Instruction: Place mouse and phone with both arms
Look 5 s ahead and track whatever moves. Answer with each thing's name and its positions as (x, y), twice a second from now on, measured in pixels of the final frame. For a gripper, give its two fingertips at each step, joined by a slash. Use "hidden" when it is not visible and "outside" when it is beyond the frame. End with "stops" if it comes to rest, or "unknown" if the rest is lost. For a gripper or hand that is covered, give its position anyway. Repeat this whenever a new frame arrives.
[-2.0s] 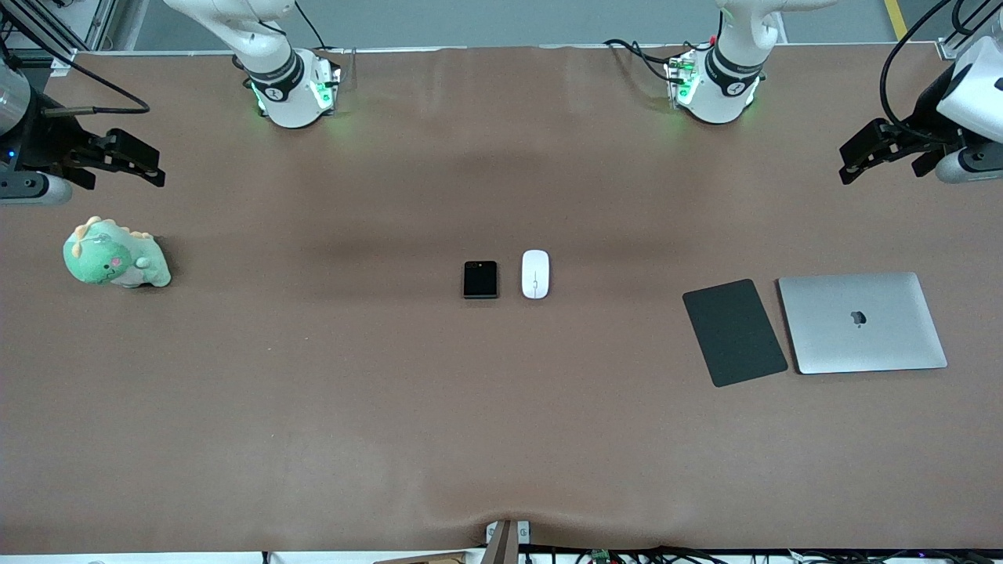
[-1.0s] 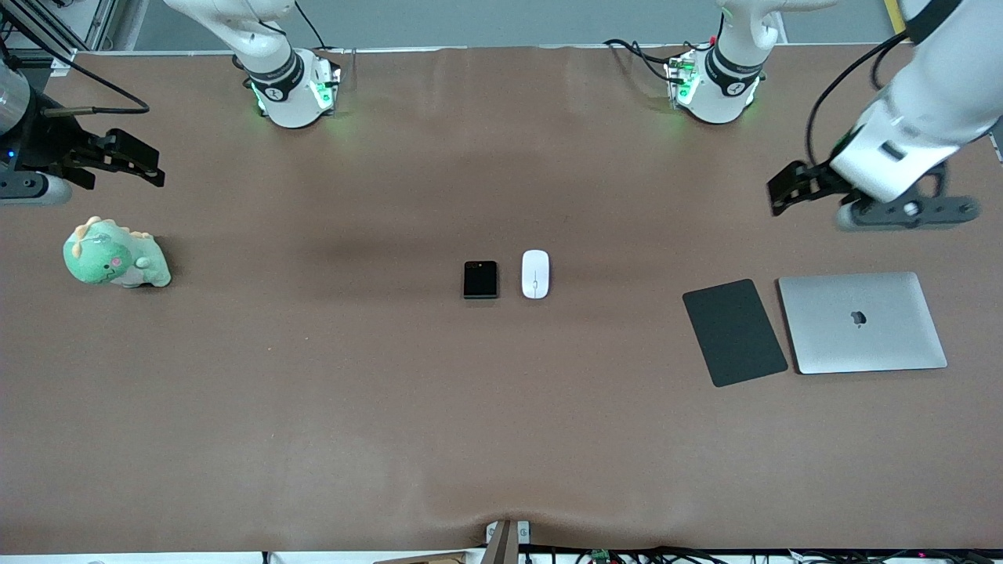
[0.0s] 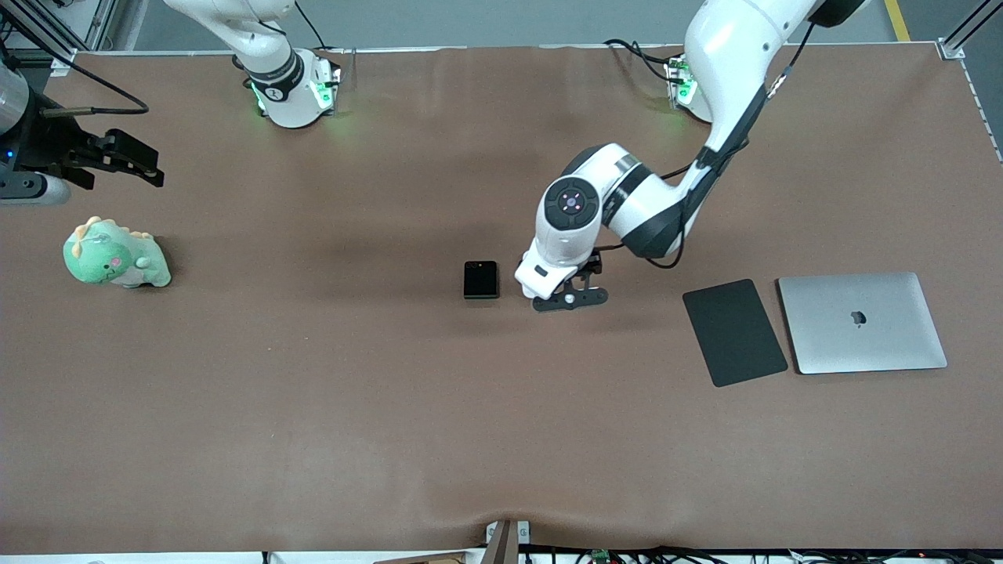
white computer mouse: hidden hidden hidden hidden hidden hidden hidden (715, 324) (739, 326) (738, 330) (737, 334)
robot's left gripper: (536, 282)/(580, 277) (517, 283)/(558, 280) (518, 281)/(554, 280) (516, 275)/(546, 275) (520, 275)/(545, 275) (539, 291)/(565, 290) (631, 319)/(660, 315) (699, 334)/(728, 329) (729, 334)/(758, 329) (727, 334)/(755, 331) (723, 338)/(750, 335)
robot's right gripper: (97, 184)/(161, 181) (97, 186)/(161, 183) (111, 203)/(172, 199) (124, 218)/(183, 215) (162, 243)/(217, 237) (231, 268)/(284, 262) (316, 271)/(367, 272) (377, 274)/(425, 275) (413, 289)/(457, 290) (437, 293)/(478, 294) (442, 293)/(482, 297)

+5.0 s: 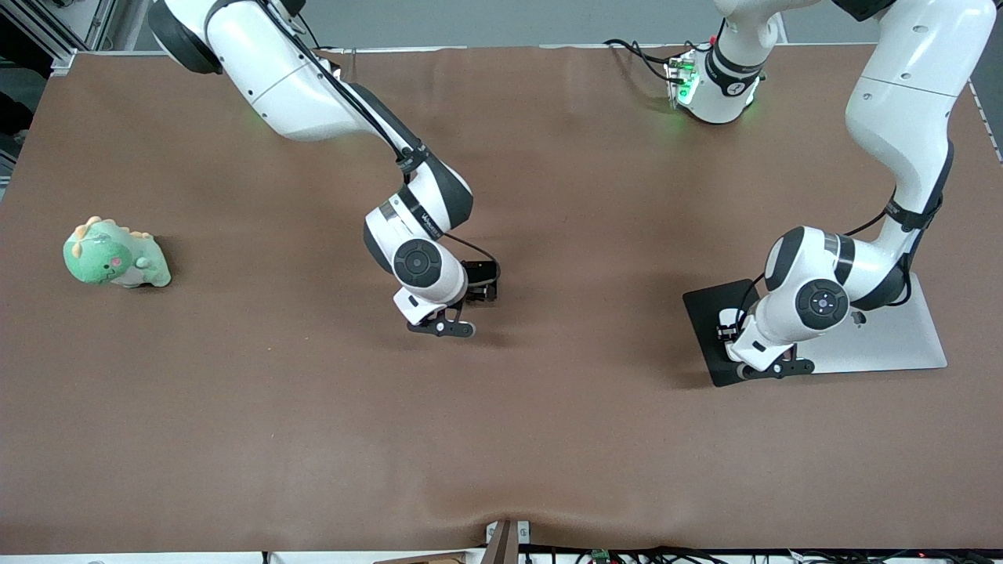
small black phone: (481, 279) (481, 279) (480, 279) (445, 288) (396, 283) (339, 279) (283, 281) (262, 282) (256, 280) stops
robot's left gripper: (723, 338)/(750, 335) (724, 339)/(753, 335) (735, 348)/(779, 342) (791, 340)/(849, 329) (835, 292)/(900, 278) (849, 240)/(920, 226) (881, 213)/(953, 204) (879, 202)/(951, 194) (873, 207)/(943, 200) stops
robot's right gripper: (442, 293)/(482, 297) (461, 285)/(500, 289) (461, 285)/(493, 288) (425, 294)/(458, 301) (376, 288)/(410, 297) (317, 285)/(352, 293) (260, 289)/(294, 294) (244, 288)/(276, 294) (229, 286)/(261, 289) stops

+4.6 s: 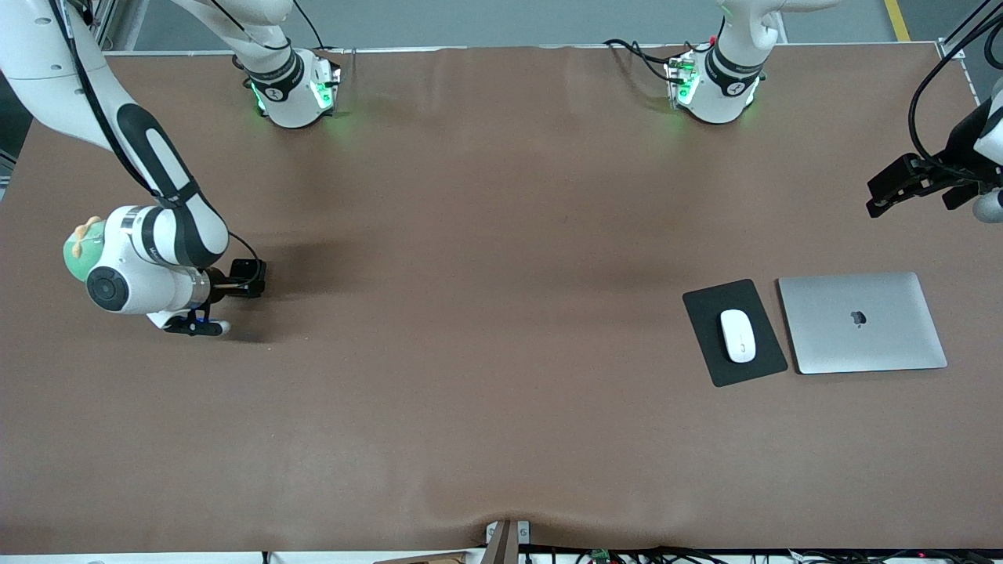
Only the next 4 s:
robot's right gripper: (230, 283)/(260, 285) (226, 287)/(263, 289) (196, 315)/(238, 315) (160, 328)/(211, 325) (129, 299)/(188, 292) (115, 221)/(182, 213) (153, 170)/(217, 162) (143, 168)/(207, 161) unknown

